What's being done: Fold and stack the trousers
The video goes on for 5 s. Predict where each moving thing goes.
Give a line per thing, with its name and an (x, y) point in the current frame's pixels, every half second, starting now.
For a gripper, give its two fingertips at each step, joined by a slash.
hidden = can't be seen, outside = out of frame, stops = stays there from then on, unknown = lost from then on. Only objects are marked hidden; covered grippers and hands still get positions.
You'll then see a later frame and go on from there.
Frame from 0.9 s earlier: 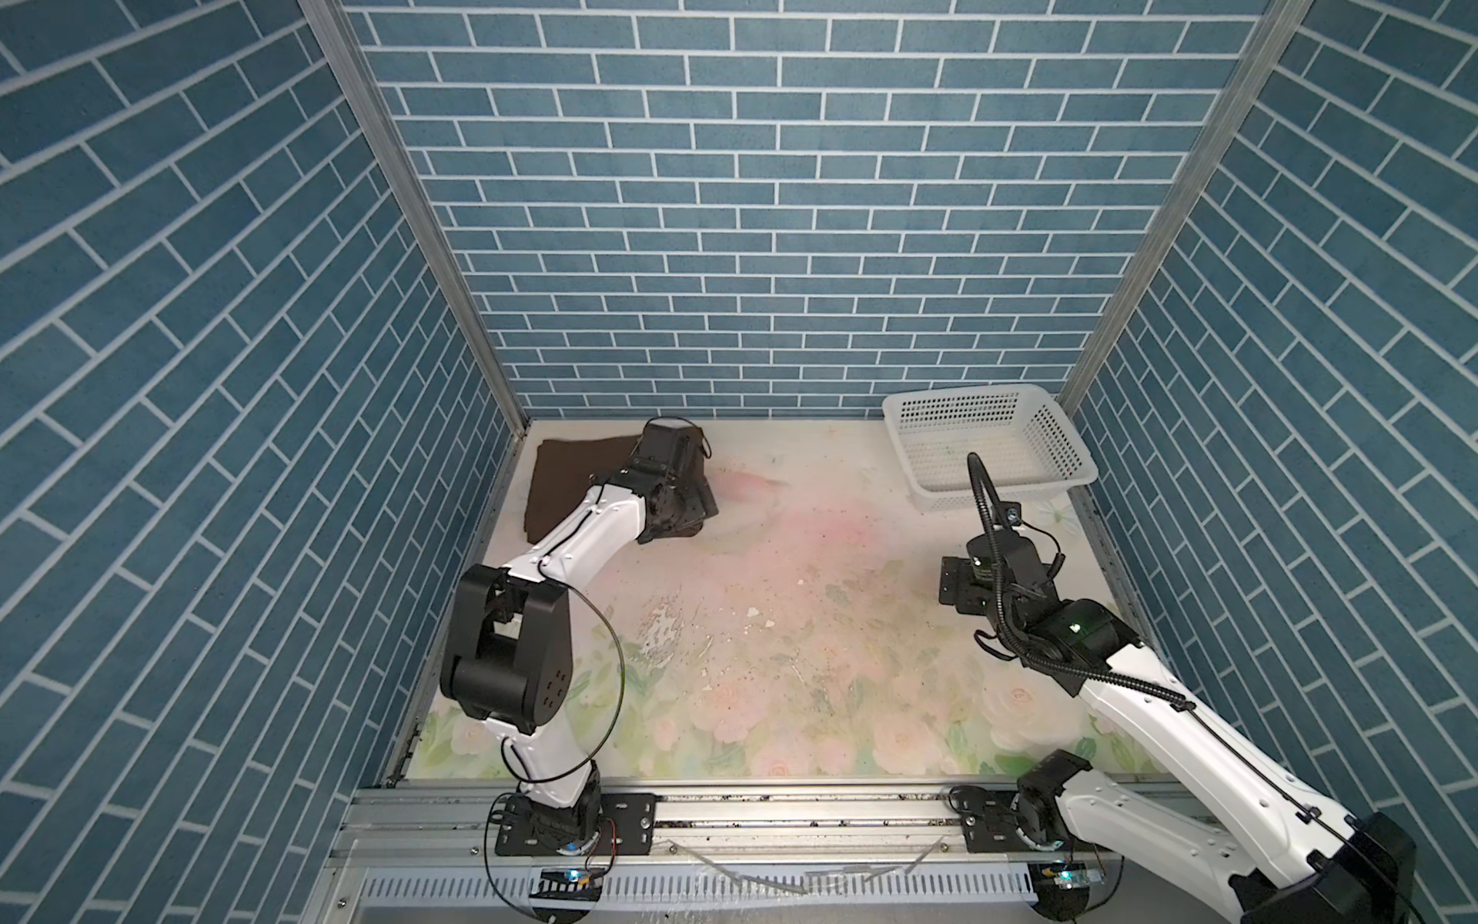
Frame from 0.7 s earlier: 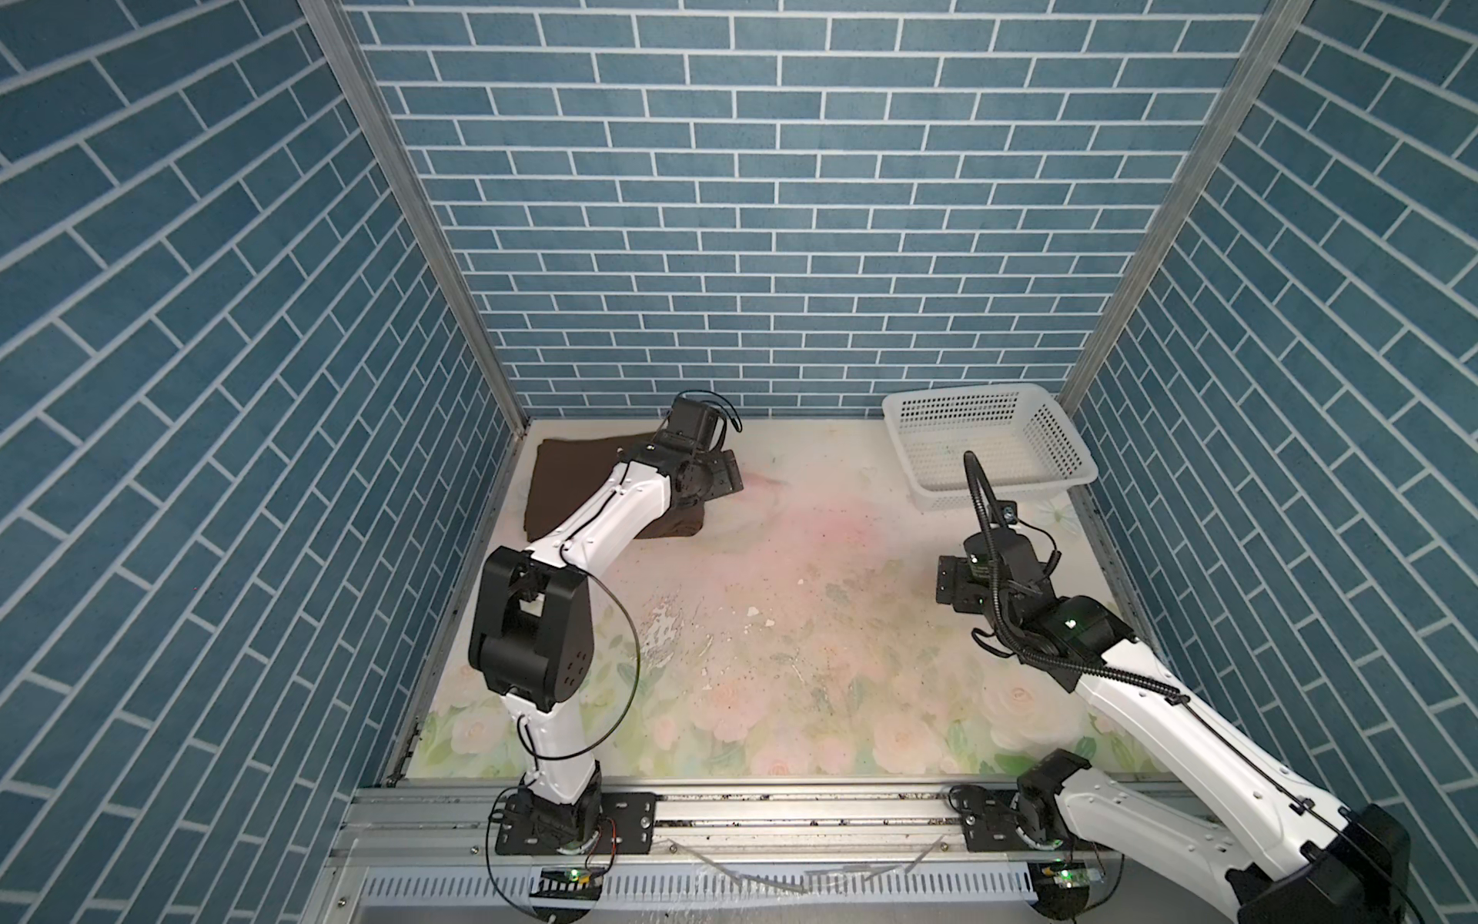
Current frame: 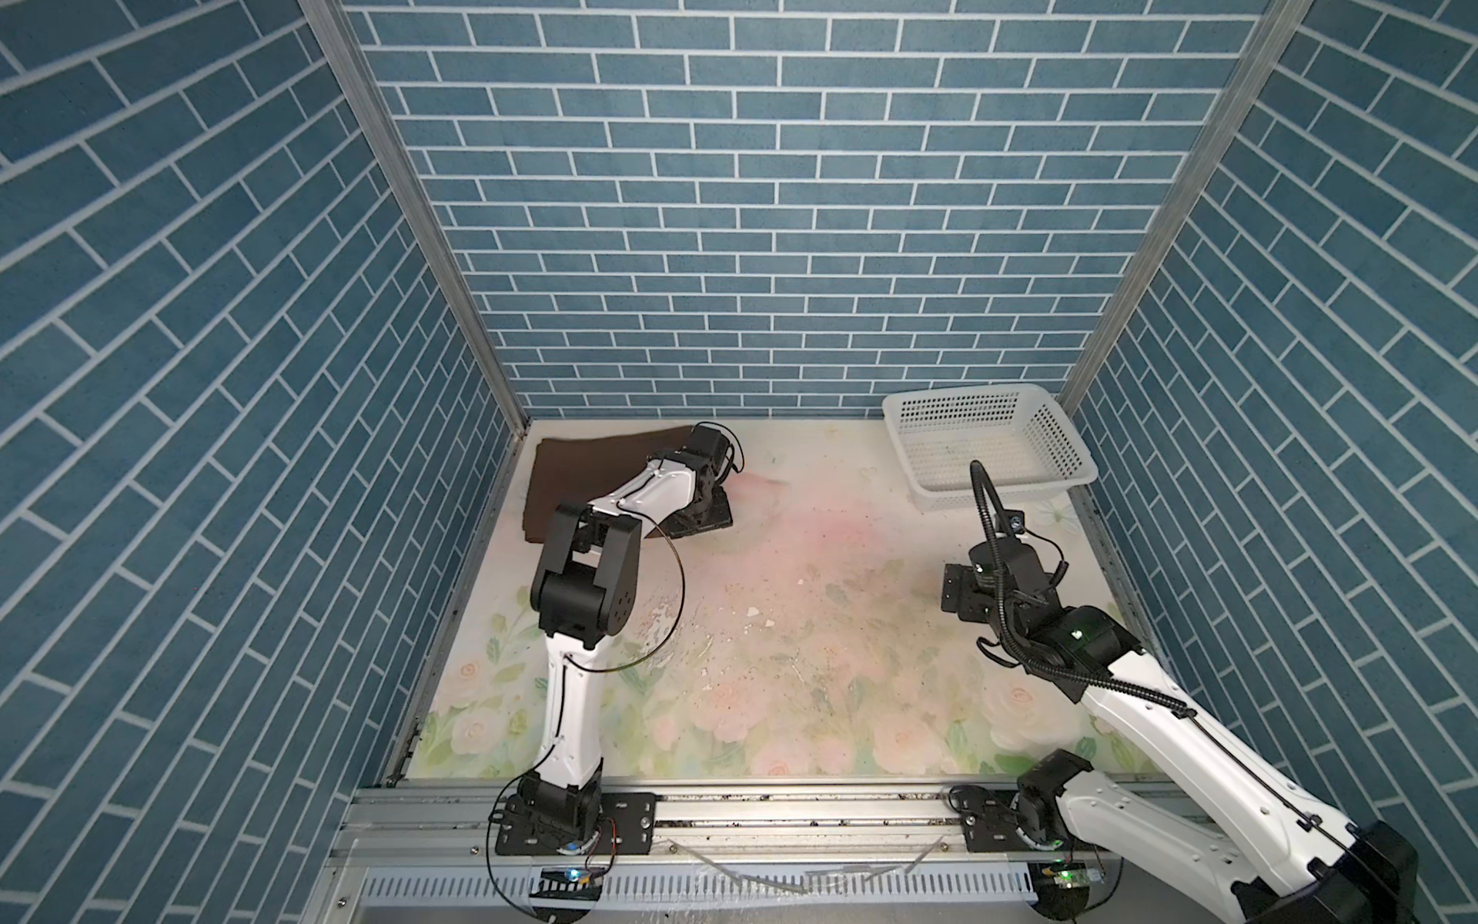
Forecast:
robot's left gripper: (686, 530)/(718, 522) (660, 532)/(691, 523) (651, 532)/(683, 521) (644, 535)/(676, 524) (626, 492)/(674, 472) (597, 456)/(657, 431) (535, 500)/(603, 475) (476, 562)/(540, 522) (502, 595)/(556, 554) (510, 602)/(572, 569) (511, 620)/(573, 591)
robot's right gripper: (953, 570)/(1015, 579) (953, 570)/(1016, 579) (953, 572)/(1015, 581) (951, 573)/(1013, 582) (957, 567)/(1022, 574) (968, 547)/(1037, 548) (979, 502)/(1054, 498) (985, 517)/(1061, 512) (973, 537)/(1045, 533) (956, 554)/(1022, 548) (961, 561)/(1026, 560)

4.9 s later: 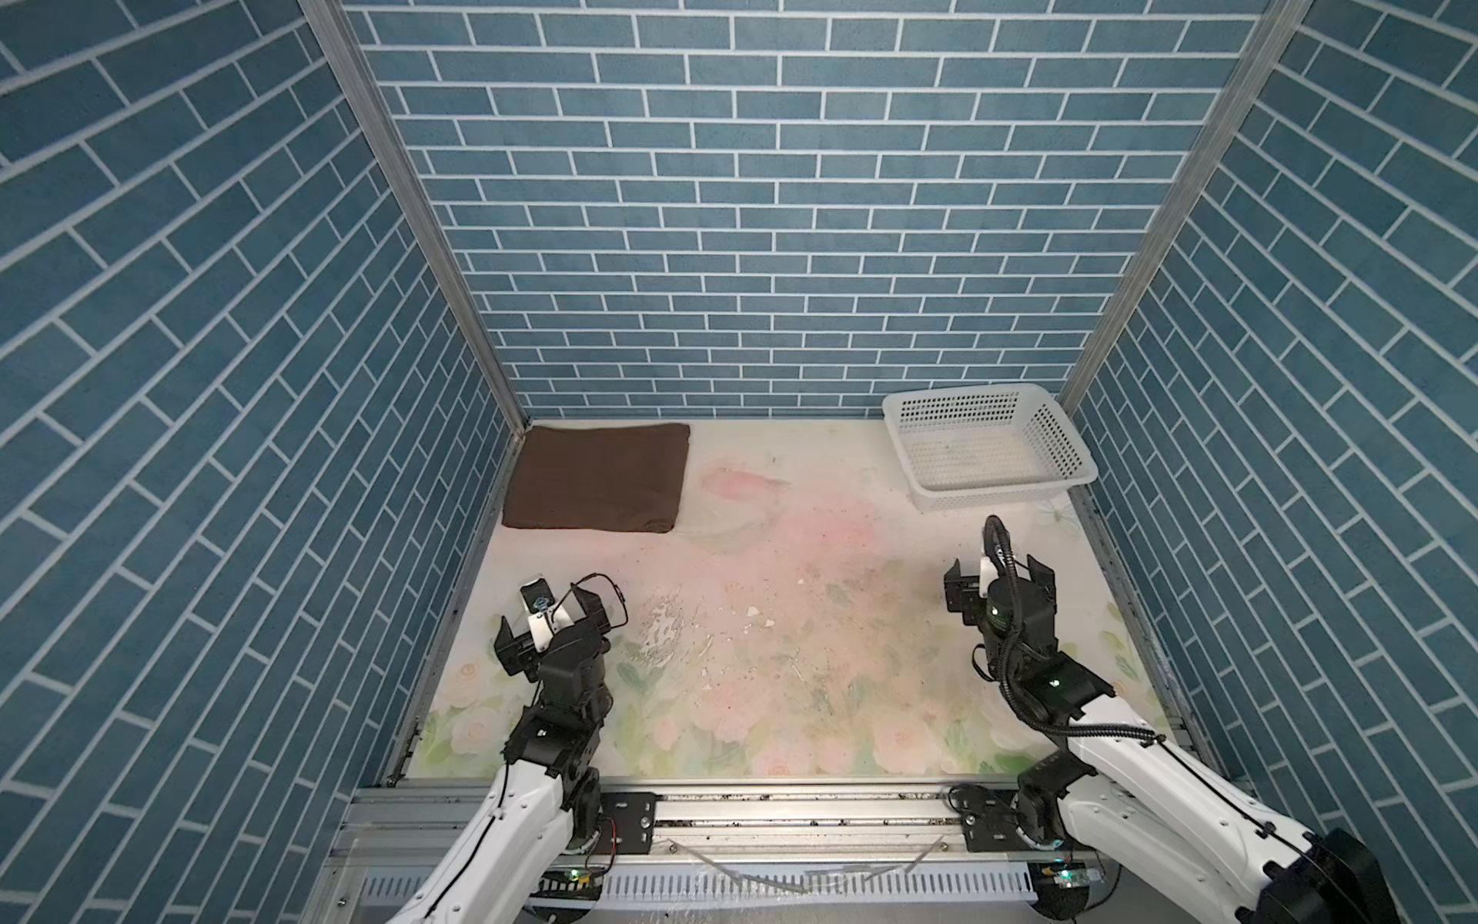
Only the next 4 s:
robot's left gripper: (511, 617)/(573, 588) (513, 605)/(572, 579) (527, 562)/(585, 542) (524, 578)/(583, 556) (558, 577)/(614, 567) (559, 552)/(616, 542) stops
robot's right gripper: (960, 561)/(1025, 560) (978, 571)/(1040, 575) (1003, 560)/(1064, 576) (1009, 545)/(1068, 564) (1015, 547)/(1073, 568) (1006, 543)/(1064, 561) (980, 543)/(1032, 548) stops

